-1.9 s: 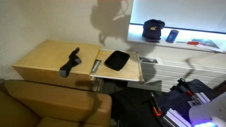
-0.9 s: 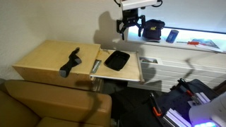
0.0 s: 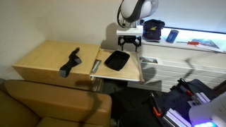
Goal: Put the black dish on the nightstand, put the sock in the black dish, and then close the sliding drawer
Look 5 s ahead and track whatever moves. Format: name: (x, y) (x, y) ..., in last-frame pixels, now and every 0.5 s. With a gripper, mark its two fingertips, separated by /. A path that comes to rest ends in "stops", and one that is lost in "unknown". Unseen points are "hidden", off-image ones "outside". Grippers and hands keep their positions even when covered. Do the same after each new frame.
black dish: (117, 60) (117, 60) (117, 61) (116, 59) (115, 57) (113, 55) (109, 47) (98, 43) (95, 45) (90, 51) (86, 51)
gripper: (135, 51)/(123, 50) (129, 58)/(119, 56) (129, 61)/(118, 60) (127, 65)/(119, 63) (123, 62)/(120, 61) (121, 58)/(121, 57) (119, 47)/(119, 47) (107, 45)/(107, 45) (104, 47)/(104, 47) (98, 53)/(98, 53) (95, 54)/(93, 54)

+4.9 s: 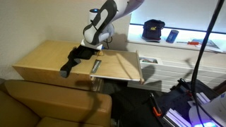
black and grey sock: (71, 63) (71, 63) (71, 63) (71, 63) (70, 62) (70, 62) (69, 61) (64, 56) (58, 51) (63, 48) (72, 45)
gripper: (94, 54)/(93, 53) (100, 47)/(93, 48) (91, 40)/(76, 41) (84, 46)/(67, 47) (75, 63)/(59, 65) (75, 67)/(62, 71) (69, 66)/(64, 67) (67, 64)/(66, 65) (52, 51)/(51, 51) (51, 22)/(50, 22) (60, 14)/(59, 14)

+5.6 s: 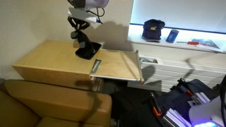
black and grey sock: (83, 42) (85, 47) (87, 51) (87, 53) (84, 54) stops
gripper: (78, 33)/(77, 33) (81, 48)/(80, 48) (85, 51)/(84, 51) (81, 53)/(76, 53) (77, 52)/(66, 52) (78, 50)/(64, 51) (82, 35)/(66, 36) (114, 26)/(98, 27) (140, 50)/(125, 48) (145, 54)/(132, 52) (170, 61)/(159, 57)

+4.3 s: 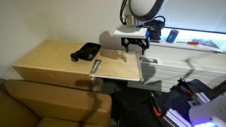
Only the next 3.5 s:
wooden sliding drawer: (117, 66) (117, 66) (117, 66) (117, 66) (117, 66) (111, 65) (91, 63) (75, 61)
gripper: (142, 53)/(128, 51) (163, 58)/(151, 55) (164, 70)/(156, 64) (155, 74)/(151, 67) (146, 77)/(143, 70) (144, 77)/(140, 70) (127, 75)/(121, 67) (113, 69)/(105, 63)

